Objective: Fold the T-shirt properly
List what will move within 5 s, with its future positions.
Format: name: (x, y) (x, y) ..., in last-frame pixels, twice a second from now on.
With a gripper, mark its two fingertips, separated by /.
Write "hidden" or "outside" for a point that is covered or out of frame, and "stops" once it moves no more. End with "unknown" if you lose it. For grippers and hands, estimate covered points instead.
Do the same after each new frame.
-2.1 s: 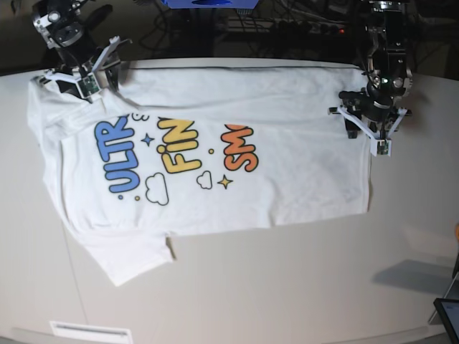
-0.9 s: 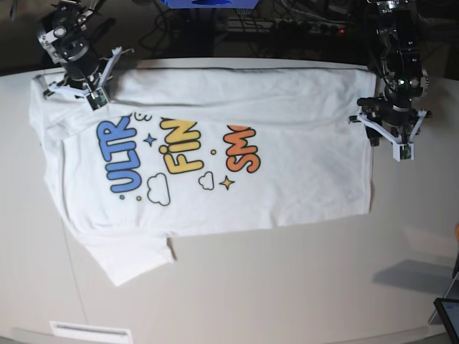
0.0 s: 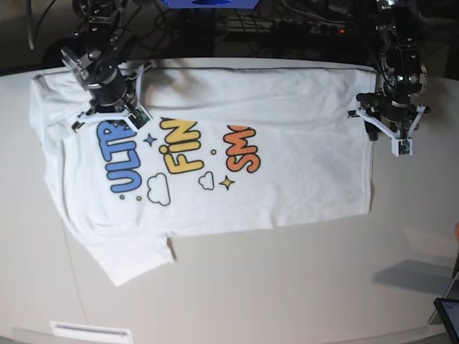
robot's left gripper: (386, 131)/(368, 132) (386, 132)/(368, 134) (385, 124)/(368, 126) (356, 143)/(337, 143) (340, 118)/(322, 118) (335, 112)/(331, 112) (345, 117)/(341, 117) (350, 129)/(346, 129) (351, 146)/(347, 146) (353, 135)/(349, 134) (351, 118)/(347, 118)
robot's right gripper: (125, 124)/(124, 125) (118, 101)/(101, 111) (108, 101)/(91, 109) (62, 128)/(44, 132) (53, 124)/(52, 125) (57, 120)/(56, 120) (62, 106)/(61, 106) (64, 103)/(63, 103) (74, 117)/(73, 117) (81, 103)/(80, 104) (125, 76)/(109, 85)

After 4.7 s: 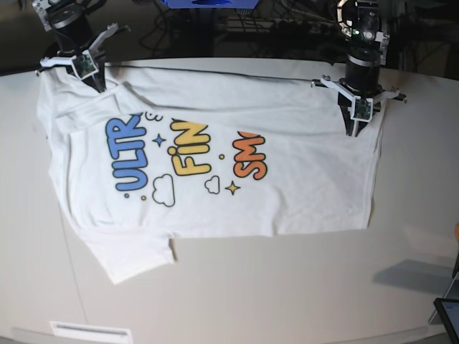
robot's left gripper: (353, 130)/(349, 129) (351, 117)/(347, 117) (353, 113)/(349, 112) (353, 113)/(349, 112) (353, 114)/(349, 113) (354, 114)/(349, 113) (354, 114)/(350, 113) (354, 113)/(349, 113) (353, 112)/(349, 111) (352, 104)/(348, 103) (355, 124)/(351, 123)
robot's right gripper: (96, 91)/(95, 92) (136, 74)/(116, 86) (141, 83)/(122, 96) (124, 93)/(105, 105) (126, 86)/(107, 97) (119, 89)/(114, 92) (116, 99)/(115, 99) (113, 118)/(112, 118) (129, 137)/(128, 138) (140, 143)/(139, 144) (81, 150)/(64, 159)

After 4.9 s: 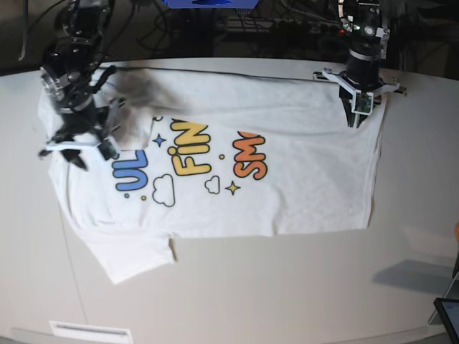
white printed T-shirt: (203, 161) (203, 161) (197, 160) (190, 159) (182, 158) (181, 159) stops
robot's left gripper: (354, 119)/(350, 118) (355, 129)/(351, 128) (362, 132)/(358, 131) (364, 138)/(360, 137) (342, 141)/(334, 139) (345, 152)/(317, 148) (347, 162)/(319, 158) (351, 171)/(322, 167) (354, 179)/(325, 175) (374, 202)/(344, 200) (366, 211)/(341, 206)
robot's right gripper: (105, 156)/(88, 167) (88, 113)/(70, 120) (74, 115)/(57, 118) (61, 115)/(44, 117) (58, 113)/(41, 115) (58, 110)/(41, 112) (58, 110)/(41, 112) (54, 112)/(37, 115) (41, 156)/(23, 160) (54, 216)/(34, 225) (56, 222)/(37, 231)

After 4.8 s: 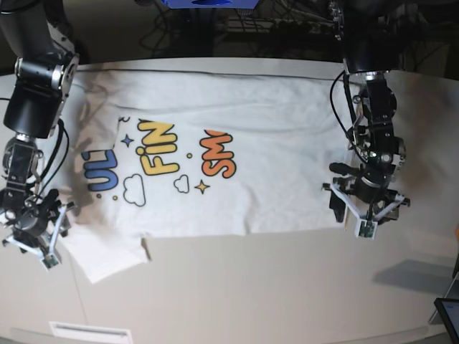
white printed T-shirt: (179, 161) (179, 161) (179, 161) (180, 158) (181, 153) (184, 150) stops
robot's left gripper: (368, 217)/(340, 212) (334, 176)/(327, 174) (321, 138)/(305, 134) (316, 120)/(300, 116) (317, 112)/(301, 108) (329, 111)/(313, 107) (342, 125)/(325, 121) (391, 177)/(374, 175) (393, 186)/(376, 184) (391, 180)/(374, 178) (390, 178)/(374, 175)
robot's right gripper: (62, 234)/(43, 242) (71, 174)/(54, 181) (64, 133)/(42, 139) (67, 127)/(46, 133) (69, 119)/(48, 125) (68, 119)/(47, 125) (61, 142)/(39, 148) (46, 225)/(27, 234) (79, 236)/(62, 243) (56, 241)/(35, 241) (57, 236)/(37, 235)

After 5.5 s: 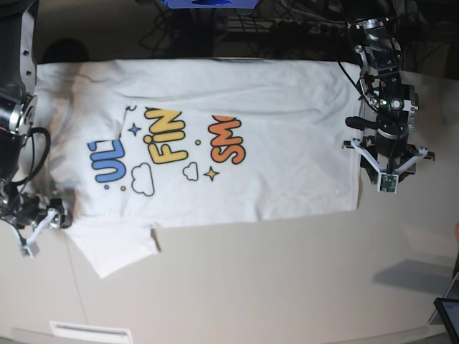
robot's left gripper: (390, 178)/(374, 175) (390, 178)/(374, 175) (390, 178)/(374, 175) (392, 177)/(375, 175) (396, 171)/(376, 170) (400, 188)/(368, 195) (371, 195)/(341, 202) (368, 201)/(338, 209) (353, 205)/(327, 208) (341, 205)/(339, 205) (346, 208)/(345, 208)
robot's right gripper: (68, 225)/(48, 224) (70, 225)/(50, 224) (74, 224)/(57, 225) (73, 226)/(68, 226) (71, 226)/(70, 226) (72, 226)/(70, 226) (72, 226)/(70, 226) (72, 226)/(70, 226) (72, 226)/(70, 226) (72, 226)/(70, 226) (71, 229)/(69, 230)

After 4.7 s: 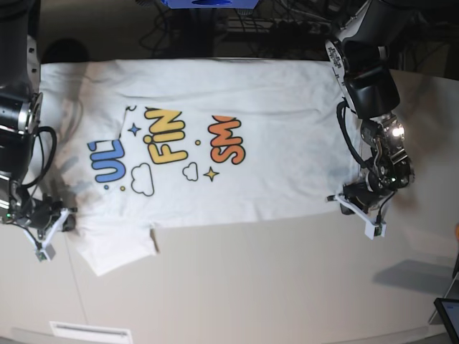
white printed T-shirt: (184, 149) (184, 151) (184, 152) (183, 147) (183, 144) (182, 140) (181, 135) (182, 131) (181, 130) (180, 125) (178, 123)
robot's left gripper: (340, 205)/(339, 205) (345, 205)/(344, 205) (354, 210)/(353, 210) (354, 197)/(353, 197) (348, 193)/(346, 193) (350, 182)/(348, 182) (349, 166)/(347, 166) (347, 156)/(346, 156) (354, 157)/(353, 157) (351, 138)/(349, 138) (339, 129)/(338, 129)
robot's right gripper: (72, 226)/(70, 226) (64, 236)/(63, 236) (64, 232)/(62, 232) (64, 231)/(62, 231) (66, 224)/(65, 224) (57, 227)/(55, 227) (54, 214)/(53, 214) (50, 205)/(49, 205) (49, 215)/(47, 215) (51, 200)/(49, 200) (52, 188)/(51, 188)

